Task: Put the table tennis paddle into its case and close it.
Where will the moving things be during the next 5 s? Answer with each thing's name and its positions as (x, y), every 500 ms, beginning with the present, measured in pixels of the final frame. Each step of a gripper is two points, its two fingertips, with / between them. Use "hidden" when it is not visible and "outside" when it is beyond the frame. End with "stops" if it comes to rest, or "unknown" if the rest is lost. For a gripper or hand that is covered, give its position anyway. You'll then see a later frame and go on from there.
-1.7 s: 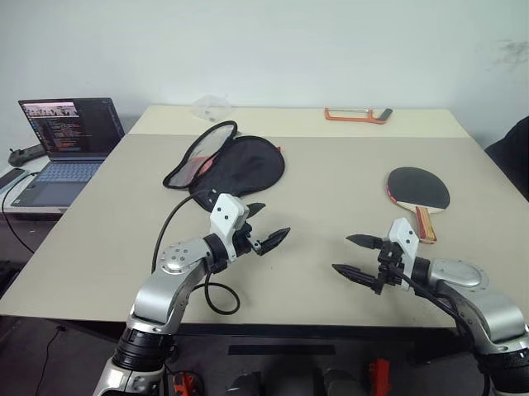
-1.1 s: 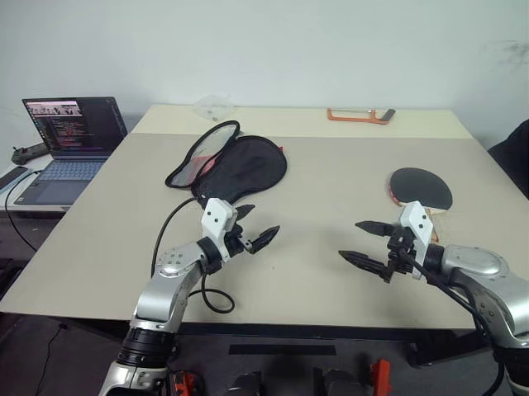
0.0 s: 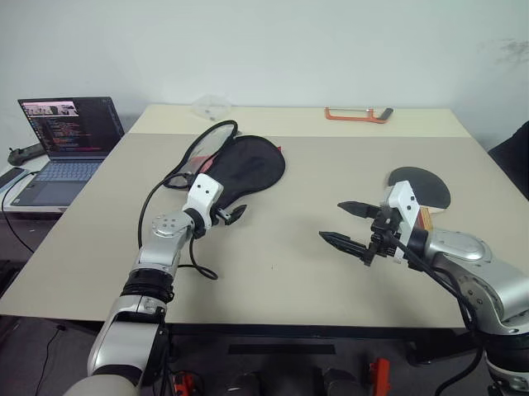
black and red paddle case: (226, 166) (225, 166) (225, 166) (240, 164) (279, 169) (281, 175) (284, 175) (278, 176) (273, 173) (274, 176) (286, 184)
table tennis paddle: (420, 197) (418, 197) (418, 197) (421, 197) (416, 196) (415, 196) (418, 196) (412, 194) (408, 192) stops
blue and white plush zipper charm: hidden hidden hidden hidden (254, 146) (246, 146) (247, 146) (241, 147) (236, 147) (235, 148) (242, 150)
left gripper: (222, 194)/(247, 205) (221, 198)/(236, 206) (221, 200)/(228, 204) (238, 194)/(245, 198) (290, 200)/(298, 204) (293, 187)/(315, 200) (221, 173)/(241, 186) (224, 184)/(239, 201) (227, 186)/(241, 203) (232, 191)/(246, 209) (243, 202)/(256, 221)
right gripper: (336, 205)/(318, 233) (341, 205)/(322, 231) (347, 203)/(327, 229) (357, 198)/(335, 224) (363, 202)/(341, 226) (365, 195)/(341, 217) (337, 199)/(312, 212) (308, 202)/(290, 219) (287, 201)/(277, 211) (289, 205)/(285, 210) (323, 213)/(320, 218)

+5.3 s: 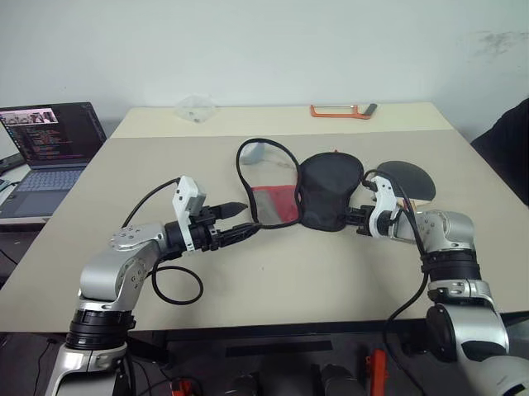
table tennis paddle: (405, 191) (406, 191) (407, 191) (407, 191) (406, 190) (402, 179) (381, 150) (337, 171) (331, 175) (326, 178) (324, 182)
left gripper: (248, 206)/(261, 225) (252, 207)/(265, 226) (263, 203)/(277, 224) (286, 196)/(299, 224) (286, 199)/(298, 227) (283, 199)/(296, 227) (272, 202)/(285, 229) (264, 201)/(277, 228) stops
right gripper: (341, 213)/(338, 218) (351, 203)/(345, 208) (386, 184)/(368, 192) (418, 197)/(396, 200) (415, 201)/(394, 204) (408, 196)/(399, 199) (386, 174)/(377, 176) (343, 194)/(334, 195) (337, 196)/(328, 198) (331, 199)/(322, 200) (331, 191)/(303, 193)

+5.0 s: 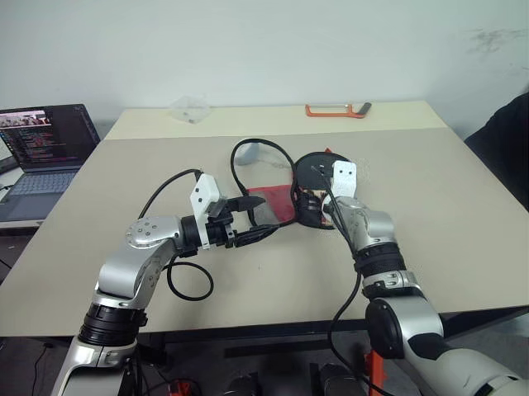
black and red paddle case: (293, 185) (297, 186) (303, 185) (314, 182) (328, 186) (332, 188) (331, 188) (324, 188) (319, 187) (303, 191) (293, 226)
table tennis paddle: (324, 182) (328, 183) (334, 183) (336, 183) (335, 184) (332, 184) (332, 184) (325, 184) (320, 184) (304, 188) (293, 222)
blue and white plush zipper charm: (246, 153) (250, 152) (256, 151) (260, 150) (258, 151) (256, 151) (256, 151) (249, 152) (244, 154) (237, 155) (246, 162)
left gripper: (265, 200)/(279, 226) (228, 172)/(249, 189) (226, 186)/(232, 186) (276, 179)/(281, 181) (291, 174)/(295, 177) (281, 176)/(283, 179) (262, 200)/(264, 203) (264, 197)/(265, 200) (264, 200)/(266, 203) (266, 235)/(267, 238) (255, 265)/(256, 268)
right gripper: (331, 191)/(303, 193) (350, 186)/(323, 201) (345, 188)/(326, 210) (361, 197)/(339, 218) (378, 198)/(354, 214) (376, 193)/(354, 202) (346, 190)/(340, 194) (334, 197)/(330, 202) (328, 198)/(325, 203) (309, 203)/(306, 208) (301, 238)/(298, 243)

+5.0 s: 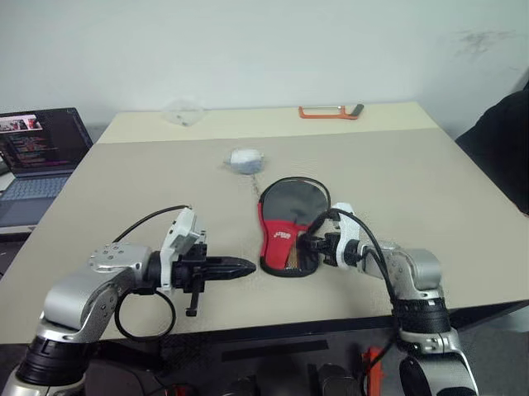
black and red paddle case: (293, 226) (281, 251) (283, 257) (290, 259) stops
table tennis paddle: (293, 222) (283, 245) (284, 251) (292, 252) stops
blue and white plush zipper charm: (246, 162) (249, 176) (250, 181) (258, 181) (259, 183) (260, 183) (261, 183) (263, 183) (264, 183) (260, 185) (257, 185)
left gripper: (255, 265)/(256, 268) (241, 280)/(241, 284) (240, 280)/(241, 284) (241, 277)/(241, 280) (243, 278)/(244, 281) (246, 275)/(247, 278) (247, 256)/(248, 260) (241, 214)/(250, 221) (232, 174)/(258, 189) (244, 178)/(268, 187) (248, 181)/(265, 188)
right gripper: (301, 238)/(298, 243) (288, 264)/(284, 270) (290, 271)/(287, 276) (298, 273)/(295, 279) (304, 274)/(301, 280) (319, 268)/(308, 278) (323, 244)/(301, 258) (295, 222)/(273, 238) stops

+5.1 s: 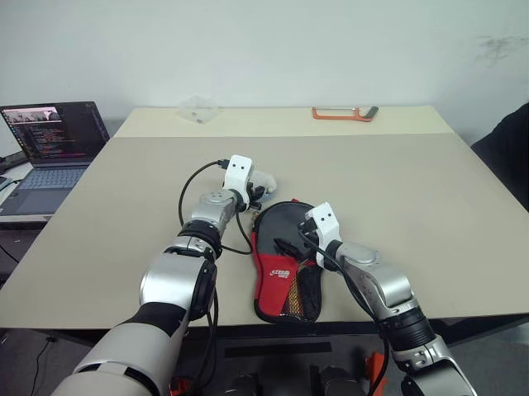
blue and white plush zipper charm: (257, 185) (248, 186) (250, 185) hidden hidden (338, 189) (357, 206) (361, 210) (364, 209) stops
left gripper: (248, 181)/(264, 189) (243, 185)/(252, 190) (247, 183)/(255, 188) (283, 179)/(290, 184) (319, 176)/(324, 182) (344, 181)/(350, 189) (341, 170)/(356, 181) (281, 151)/(301, 160) (272, 184)/(288, 199) (290, 219)/(304, 236) (291, 219)/(304, 238)
right gripper: (295, 225)/(274, 240) (293, 224)/(276, 234) (291, 226)/(274, 239) (290, 229)/(271, 242) (289, 231)/(269, 245) (290, 233)/(271, 247) (288, 233)/(268, 248) (295, 232)/(274, 248) (328, 214)/(303, 228) (362, 193)/(338, 205) (367, 196)/(350, 206)

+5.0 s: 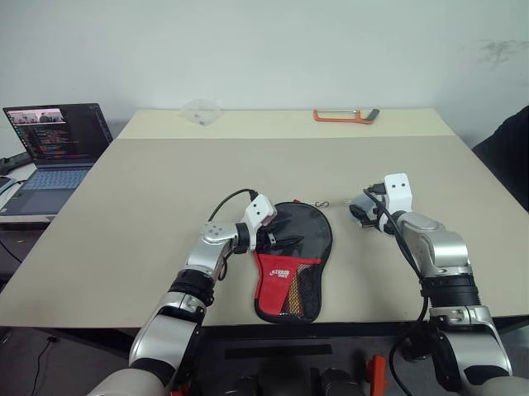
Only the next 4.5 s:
black and red paddle case: (292, 262) (292, 262) (295, 262) (297, 263) (300, 264) (307, 266) (309, 266) (307, 266) (305, 266) (301, 265)
table tennis paddle: (293, 254) (294, 254) (297, 255) (299, 256) (302, 257) (308, 259) (310, 260) (309, 260) (307, 260) (303, 258)
blue and white plush zipper charm: (367, 208) (373, 211) (386, 221) (385, 237) (387, 293) (379, 349) (372, 369) (361, 360) (350, 359) (340, 389)
left gripper: (291, 219)/(304, 238) (294, 223)/(306, 246) (297, 224)/(308, 248) (303, 231)/(314, 253) (308, 232)/(319, 255) (317, 232)/(327, 257) (320, 233)/(330, 257) (318, 232)/(328, 255) (312, 230)/(322, 251) (287, 205)/(297, 231)
right gripper: (367, 196)/(350, 206) (368, 202)/(359, 208) (382, 214)/(375, 221) (382, 231)/(374, 237) (382, 289)/(376, 294) (372, 346)/(367, 352) (367, 357)/(361, 371) (365, 325)/(358, 354) (368, 280)/(356, 318) (379, 196)/(355, 215)

